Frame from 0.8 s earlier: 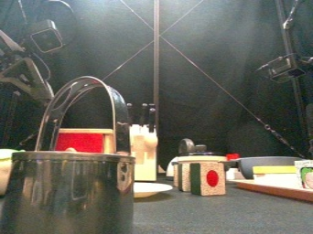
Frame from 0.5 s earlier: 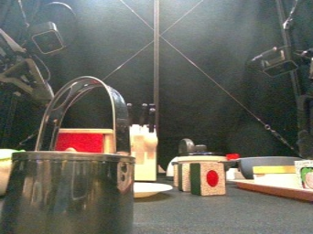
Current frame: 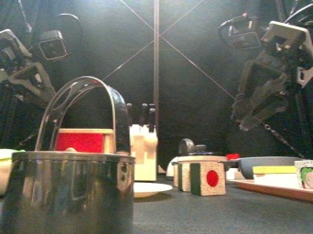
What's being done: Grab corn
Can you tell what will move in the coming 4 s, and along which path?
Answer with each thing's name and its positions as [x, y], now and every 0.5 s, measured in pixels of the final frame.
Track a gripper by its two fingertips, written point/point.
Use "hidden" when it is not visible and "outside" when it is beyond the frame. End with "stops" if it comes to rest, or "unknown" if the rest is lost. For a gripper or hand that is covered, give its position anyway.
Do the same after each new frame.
left gripper: [52, 109]/[57, 102] [60, 99]/[67, 92] outside outside [20, 129]/[33, 114] [1, 156]/[18, 140] [0, 175]/[9, 159] [0, 182]/[6, 169] [0, 182]/[3, 173]
right gripper: [234, 119]/[243, 129] [193, 121]/[204, 133] [194, 135]/[203, 144] [196, 150]/[201, 156] [211, 144]/[220, 152] [211, 144]/[220, 152] [213, 149]/[222, 157] [214, 154]/[223, 161] [214, 154]/[223, 161]

